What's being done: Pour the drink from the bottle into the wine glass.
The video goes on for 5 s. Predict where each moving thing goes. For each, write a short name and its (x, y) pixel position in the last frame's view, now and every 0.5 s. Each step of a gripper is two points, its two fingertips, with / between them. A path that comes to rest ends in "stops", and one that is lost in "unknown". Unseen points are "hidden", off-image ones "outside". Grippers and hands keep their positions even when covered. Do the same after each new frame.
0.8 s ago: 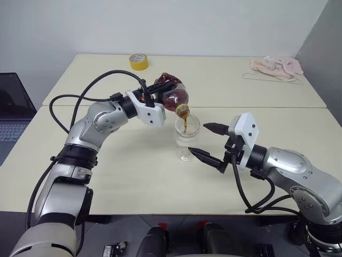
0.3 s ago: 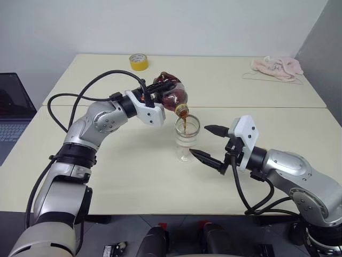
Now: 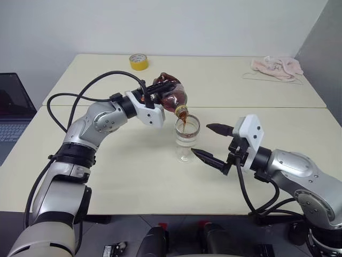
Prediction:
plastic bottle of dark drink: (171, 94) (172, 93) (170, 91) (170, 93) (170, 96) (154, 104) (137, 111) (121, 118) (117, 120) (112, 121) (111, 122)
left gripper: (175, 84)/(170, 100) (176, 84)/(170, 100) (175, 81)/(170, 97) (174, 84)/(170, 100) (173, 88)/(169, 102) (152, 97)/(156, 107) (131, 106)/(143, 112) (112, 116)/(130, 118) (107, 119)/(126, 122) (102, 122)/(122, 126) (91, 136)/(115, 139)
right gripper: (206, 126)/(191, 149) (208, 126)/(193, 152) (207, 125)/(192, 152) (207, 124)/(192, 150) (206, 123)/(191, 149) (205, 126)/(190, 154) (203, 130)/(190, 158) (202, 133)/(189, 163) (199, 134)/(188, 164) (197, 134)/(187, 165) (206, 141)/(195, 167)

